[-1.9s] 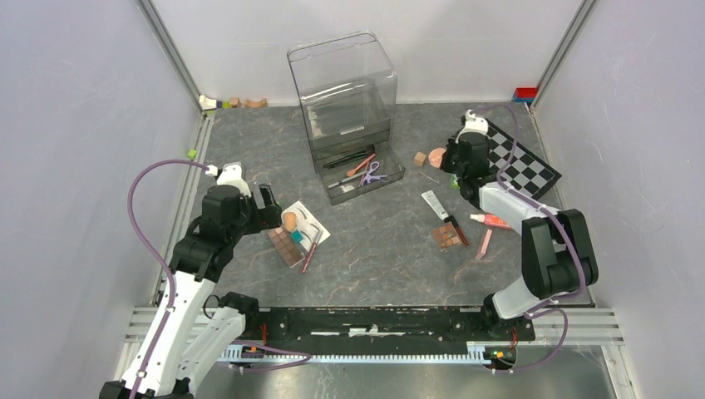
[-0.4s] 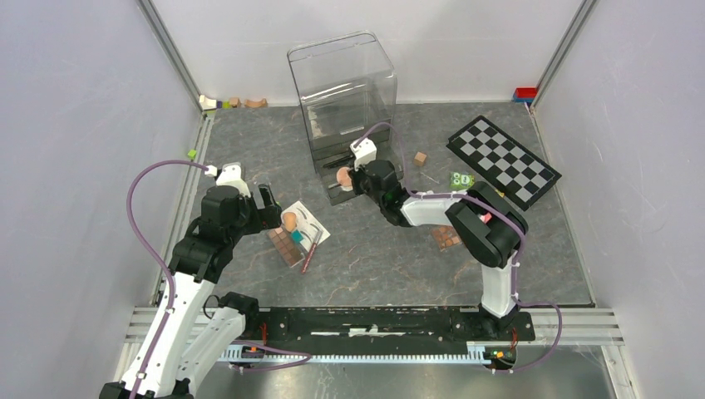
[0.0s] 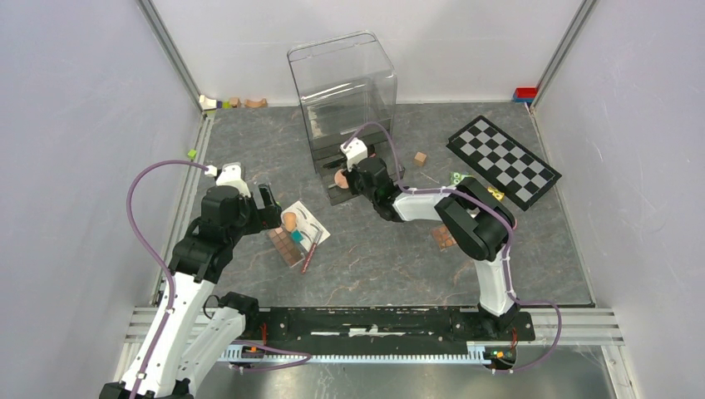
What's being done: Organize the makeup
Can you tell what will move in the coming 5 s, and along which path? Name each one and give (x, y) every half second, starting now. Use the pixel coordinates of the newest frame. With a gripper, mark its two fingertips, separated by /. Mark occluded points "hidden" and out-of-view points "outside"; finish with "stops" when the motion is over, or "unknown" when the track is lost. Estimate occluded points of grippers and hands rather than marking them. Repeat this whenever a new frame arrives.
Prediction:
robot's left gripper: (247, 213)/(279, 208) (246, 213)/(278, 208) (246, 213)/(278, 208) (247, 214)/(279, 208) (250, 215)/(282, 210) (249, 215)/(280, 209) (240, 219)/(271, 206) (249, 228)/(277, 212) (248, 224)/(276, 207) (234, 223)/(256, 203) (231, 223)/(248, 207)
robot's right gripper: (348, 173)/(348, 173) (346, 178)/(350, 175) (351, 158)/(357, 155) (400, 189)/(410, 186) (426, 218)/(458, 214) (431, 228)/(463, 223) (416, 246)/(444, 238) (409, 249)/(436, 239) (411, 256)/(438, 246) stops

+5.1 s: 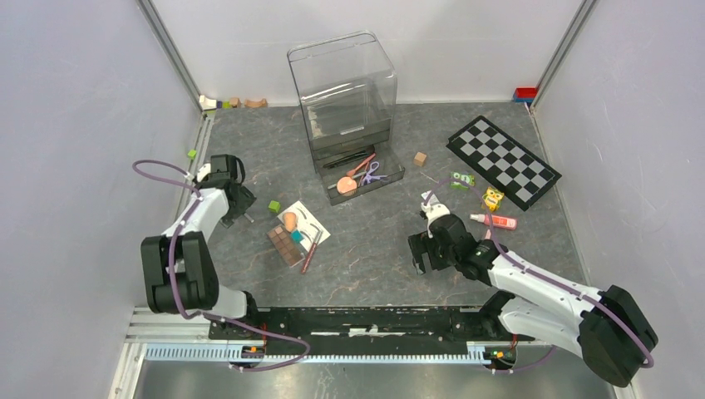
thin makeup brush: (240, 214) (240, 214) (241, 215) (241, 216) hidden hidden hidden hidden hidden hidden (348, 177)
robot's left gripper: (231, 221)/(247, 206) (234, 220)/(246, 209) (237, 215)/(242, 210) (240, 213)/(241, 212) (277, 193)/(278, 193) (347, 202)/(348, 203) (357, 189)/(358, 190) (350, 179)/(350, 180) (346, 170)/(346, 172) (343, 167)/(345, 174) (341, 138)/(349, 147)

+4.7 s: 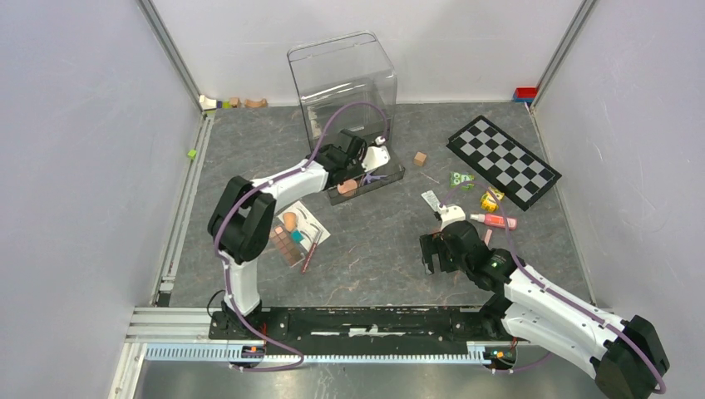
robot's left gripper: (343, 164)/(346, 171) (320, 128)/(339, 139) (268, 188)/(303, 188) (263, 214)/(295, 206) (276, 220)/(302, 213) (283, 221)/(300, 216) (288, 219)/(295, 217) (294, 196)/(300, 195) (334, 173)/(339, 175) (333, 167)/(338, 171) (332, 167)/(339, 175)

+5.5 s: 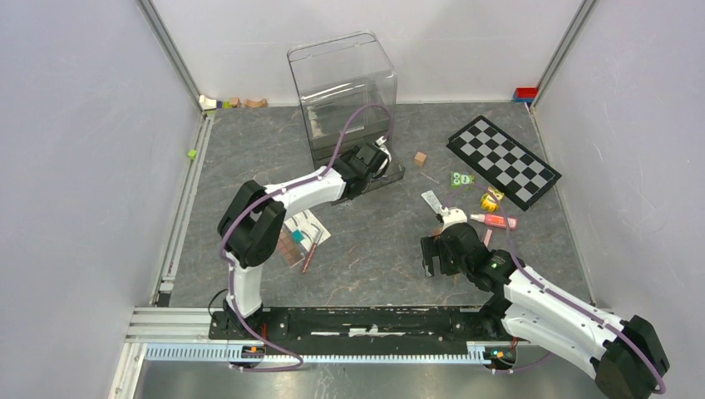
orange makeup sponge: hidden hidden (343, 166) (343, 166) (343, 166) (343, 166) (341, 167) (334, 170) (328, 172) stops
robot's left gripper: (331, 165)/(342, 178) (299, 172)/(324, 183) (271, 202)/(302, 211) (261, 212)/(294, 222) stops
robot's right gripper: (424, 264)/(452, 256) (418, 232)/(448, 226) (411, 223)/(439, 221) (388, 190)/(408, 189) (372, 167)/(373, 167) (359, 158)/(359, 158) (353, 159)/(353, 159) (343, 159)/(343, 159) (331, 165)/(331, 165) (368, 157)/(368, 157) (445, 188)/(445, 188)

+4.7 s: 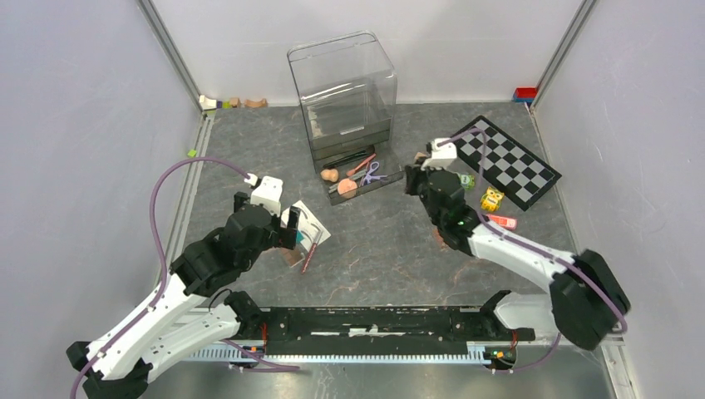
round peach powder puff: (347, 188) (347, 188) (347, 188) (347, 188) (347, 188) (347, 188) (347, 188) (347, 188) (347, 188) (344, 184) (339, 172)
orange makeup sponge: (329, 175) (329, 175) (329, 175) (329, 175) (329, 175) (329, 175) (329, 175) (329, 175) (329, 175) (327, 171) (325, 160)
thin makeup brush: (348, 180) (348, 180) (348, 180) (348, 180) (348, 180) (348, 180) (348, 180) (348, 180) (348, 180) (345, 177) (340, 165)
clear organizer drawer: (359, 172) (359, 172) (359, 172) (359, 172) (359, 172) (359, 172) (359, 172) (359, 172) (359, 172) (356, 168) (352, 157)
robot's left gripper: (261, 213)/(295, 222) (262, 212)/(296, 221) (275, 147)/(312, 148) (266, 91)/(301, 85) (274, 90)/(305, 81) (284, 88)/(307, 80) (293, 84)/(308, 80) stops
robot's right gripper: (407, 165)/(407, 165) (449, 202)/(451, 202) (445, 210)/(453, 210) (434, 229)/(442, 229) (432, 232)/(441, 231) (431, 233)/(440, 233) (420, 226)/(430, 226) (397, 206)/(409, 206) (376, 193)/(387, 194) (362, 187)/(373, 188) (353, 174)/(363, 175)

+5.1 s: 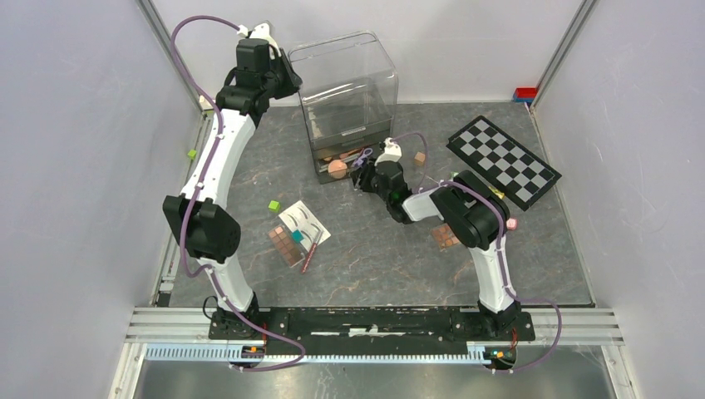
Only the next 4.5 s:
round peach powder puff: (337, 169) (335, 159) (335, 158) (339, 165) (346, 187) (351, 189) stops
clear acrylic makeup organizer: (344, 101) (344, 101) (345, 101) (351, 109) (360, 128) stops
clear organizer drawer: (350, 153) (348, 145) (348, 142) (353, 151) (360, 171) (365, 174) stops
robot's left gripper: (298, 82)/(302, 81) (299, 83)/(302, 82) (300, 84)/(303, 82) (303, 91)/(307, 90) (309, 114)/(313, 113) (311, 136)/(323, 133) (285, 164)/(301, 163) (270, 205)/(289, 204) stops
robot's right gripper: (353, 172)/(362, 173) (355, 159)/(359, 160) (356, 155)/(360, 156) (385, 166)/(391, 167) (403, 176)/(413, 177) (403, 162)/(413, 163) (404, 171)/(415, 173) (389, 174)/(398, 180) (381, 173)/(387, 180) (378, 169)/(381, 174)

